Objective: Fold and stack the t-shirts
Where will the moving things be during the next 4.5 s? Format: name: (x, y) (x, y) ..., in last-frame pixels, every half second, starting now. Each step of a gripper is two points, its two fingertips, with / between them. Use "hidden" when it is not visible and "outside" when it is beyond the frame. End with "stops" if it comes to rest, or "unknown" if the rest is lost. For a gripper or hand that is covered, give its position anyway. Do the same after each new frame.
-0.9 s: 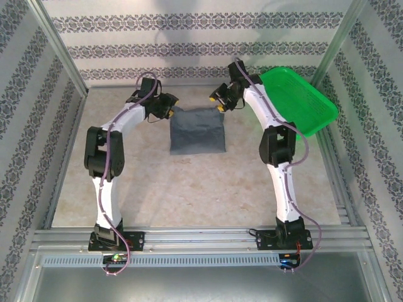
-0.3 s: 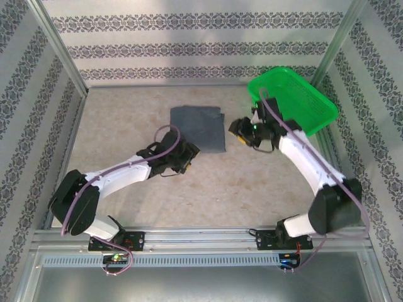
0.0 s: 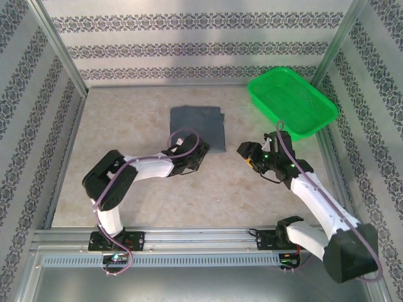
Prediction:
folded dark gray t-shirt: (198, 130) (195, 127) (143, 116) (129, 114) (123, 113) stops
robot's left gripper: (200, 159)/(206, 148) (201, 145)/(201, 145) (133, 128)/(133, 128) (121, 129)/(121, 128) (127, 127)/(128, 120) (105, 132)/(117, 113) (102, 169)/(124, 161) (109, 153)/(130, 148) (114, 139)/(135, 137) (116, 140)/(137, 139)
robot's right gripper: (238, 150)/(245, 159) (242, 151)/(248, 159) (239, 148)/(246, 156) (231, 149)/(238, 157) (229, 147)/(236, 155) (255, 124)/(271, 137) (271, 154)/(294, 159) (271, 139)/(292, 144) (263, 137)/(284, 138) (260, 137)/(281, 137)

